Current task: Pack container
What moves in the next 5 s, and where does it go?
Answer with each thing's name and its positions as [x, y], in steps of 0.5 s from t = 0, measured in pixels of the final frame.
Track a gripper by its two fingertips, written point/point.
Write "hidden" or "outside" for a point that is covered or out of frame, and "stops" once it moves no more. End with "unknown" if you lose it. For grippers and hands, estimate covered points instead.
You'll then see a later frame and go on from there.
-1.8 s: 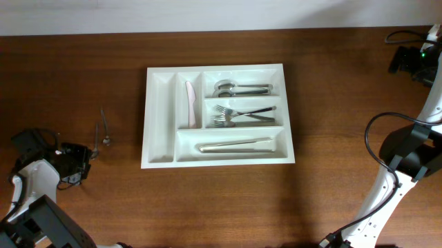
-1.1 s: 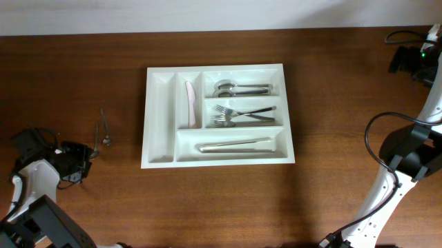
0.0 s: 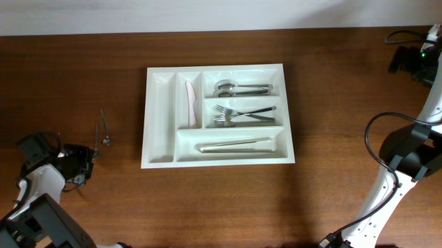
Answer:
small dark metal teaspoon: [95, 140] [95, 140] [95, 140] [95, 140] [95, 140] [95, 140] [95, 139] [95, 136] [93, 133] [91, 129] [106, 116]
robot's left gripper: [92, 163]/[94, 152] [94, 164]/[95, 153] [93, 162]/[94, 151] [92, 161]/[94, 151] [94, 161]/[95, 150] [96, 158]/[96, 150] [97, 157]/[97, 153] [97, 156]/[97, 154] [97, 152]/[97, 151] [92, 146]/[92, 146] [87, 132]/[87, 132]

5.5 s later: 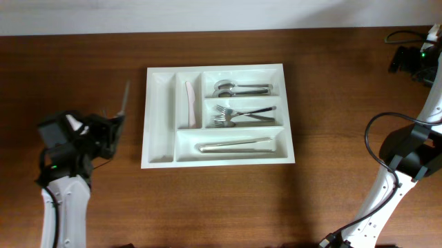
small dark metal teaspoon: [124, 101] [151, 106] [153, 109] [164, 107] [167, 113] stops
robot's left gripper: [123, 120]/[123, 120] [148, 124]/[148, 124] [153, 126]/[153, 126] [163, 123]/[163, 123] [164, 127]/[164, 124] [161, 106]/[161, 97] [126, 137]/[125, 117] [115, 177]/[113, 144] [119, 181]/[115, 150] [114, 172]/[109, 143] [110, 160]/[105, 133]

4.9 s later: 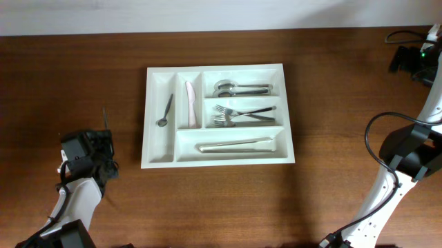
robot's left gripper: [110, 161]/[105, 134] [110, 160]/[105, 135] [109, 156]/[105, 133] [107, 156]/[103, 134] [107, 153]/[103, 131] [107, 145]/[104, 134] [106, 140]/[106, 139] [106, 138]/[106, 138] [106, 130]/[106, 130] [107, 135]/[104, 123] [94, 132]/[99, 115]

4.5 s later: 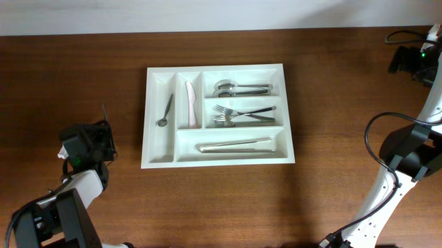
robot's left gripper: [107, 135]/[104, 123] [94, 132]/[99, 115] [86, 128]/[97, 112] [95, 133]/[109, 119] [96, 143]/[108, 127] [106, 148]/[115, 131] [104, 143]/[113, 127] [105, 142]/[112, 127] [107, 142]/[115, 127] [109, 144]/[115, 129] [106, 145]/[112, 131]

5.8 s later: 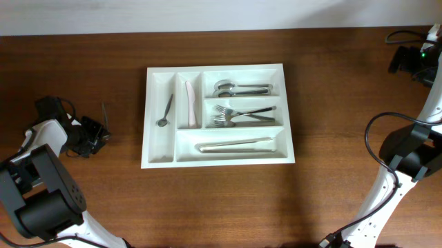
small shiny metal teaspoon: [106, 123] [106, 123] [106, 123] [106, 122] [107, 121] [106, 120] [105, 119] [101, 114] [105, 105] [129, 101] [147, 103]
robot's left gripper: [105, 143]/[109, 134] [106, 141]/[110, 133] [109, 140]/[112, 134] [109, 140]/[112, 134] [110, 140]/[111, 136] [110, 138]/[111, 137] [110, 137]/[110, 136] [106, 132]/[106, 132] [104, 123]/[104, 123] [131, 118]/[131, 117] [152, 121]/[153, 121]

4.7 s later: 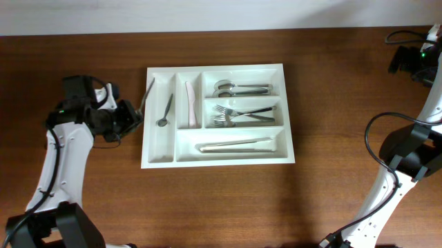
small shiny metal teaspoon: [143, 101] [150, 104] [154, 106] [160, 106] [166, 112] [169, 120] stops
robot's left gripper: [142, 120]/[142, 120] [161, 123]/[161, 123] [159, 121]/[159, 121] [167, 120]/[167, 119] [171, 125]/[171, 124] [168, 130]/[169, 127] [161, 105]/[171, 94] [102, 96]/[123, 82] [55, 149]/[84, 132] [63, 188]/[91, 171] [91, 190]/[121, 170]

